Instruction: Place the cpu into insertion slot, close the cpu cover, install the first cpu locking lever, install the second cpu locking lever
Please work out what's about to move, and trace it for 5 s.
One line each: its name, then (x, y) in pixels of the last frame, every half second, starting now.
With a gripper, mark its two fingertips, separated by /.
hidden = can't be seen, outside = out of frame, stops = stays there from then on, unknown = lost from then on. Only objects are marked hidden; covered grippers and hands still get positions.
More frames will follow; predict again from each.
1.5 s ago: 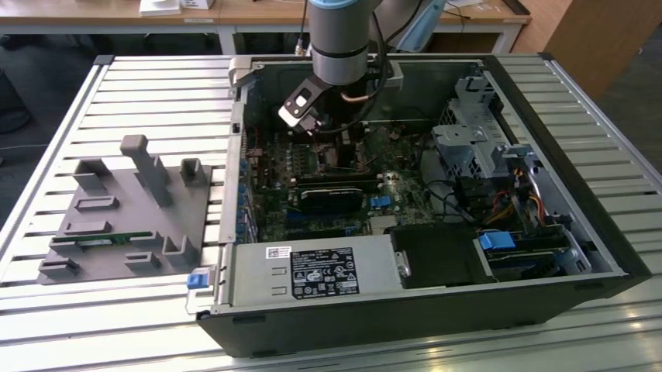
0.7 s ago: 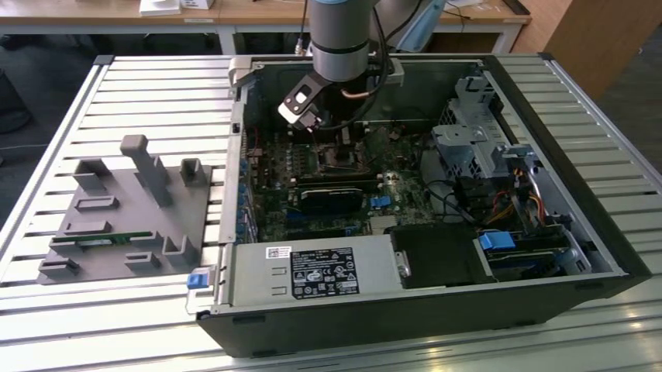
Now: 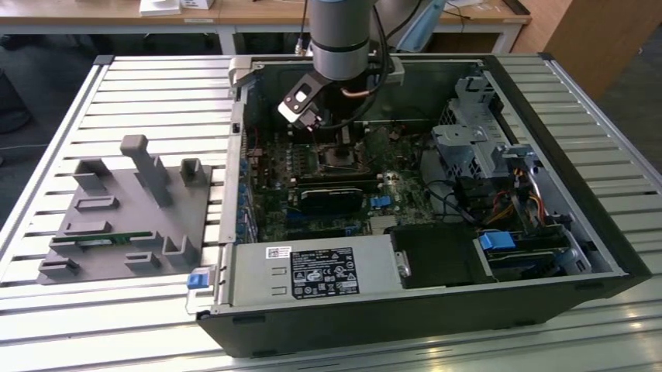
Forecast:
gripper: (341, 161)/(341, 161) (341, 161)/(341, 161) (341, 161)/(341, 160) (341, 160)/(341, 160) (341, 160)/(341, 160) (341, 159)/(341, 159) (342, 159)/(341, 159) (342, 158)/(342, 158) (342, 156)/(342, 156) (343, 150)/(343, 150) (343, 144)/(343, 144)

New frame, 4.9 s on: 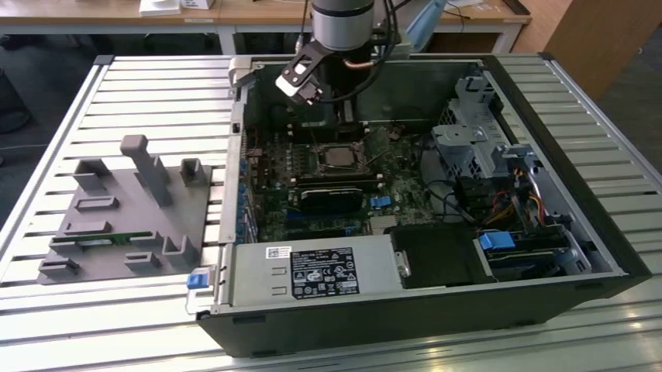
gripper: (343, 145)/(343, 145) (344, 141)/(344, 141) (344, 144)/(344, 143) (346, 144)/(346, 144) (349, 144)/(349, 143) (354, 143)/(354, 143) (360, 142)/(360, 142) stops

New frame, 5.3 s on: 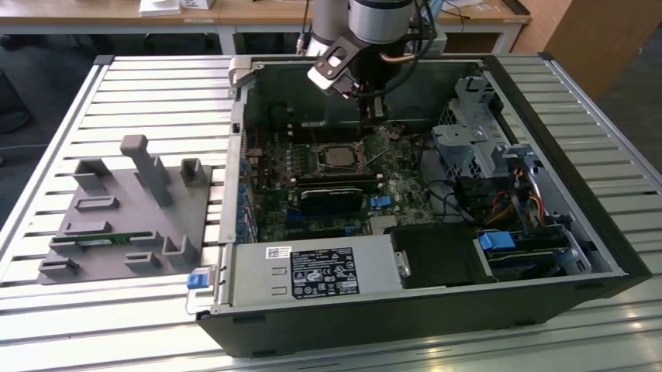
gripper: (365, 140)/(365, 140) (367, 140)/(367, 140) (368, 139)/(368, 139) (373, 138)/(373, 138) (379, 138)/(379, 138) (381, 138)/(381, 138) (385, 138)/(385, 138) (389, 137)/(389, 137) (391, 137)/(391, 137) stops

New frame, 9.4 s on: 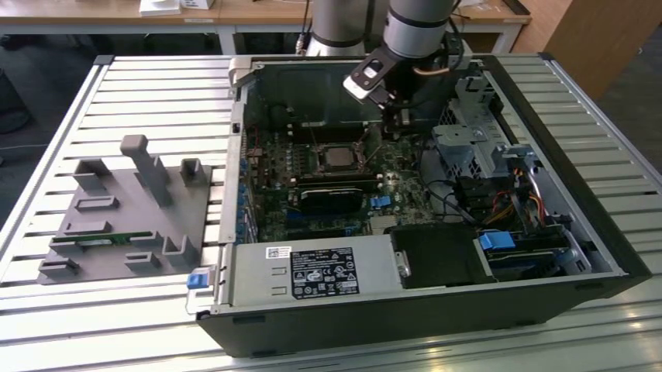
metal CPU socket cover: (369, 143) (369, 142) (368, 141) (367, 141) (366, 141) (365, 141) (364, 140) (363, 140) (362, 140) (360, 140) (355, 144)
gripper: (384, 144)/(384, 144) (383, 144)/(383, 144) (382, 145)/(382, 144) (381, 145)/(381, 144) (380, 145)/(380, 144) (379, 145)/(379, 144) (378, 145)/(378, 145) (377, 145)/(377, 145) (375, 145)/(375, 145) (370, 145)/(370, 145) (369, 145)/(369, 145)

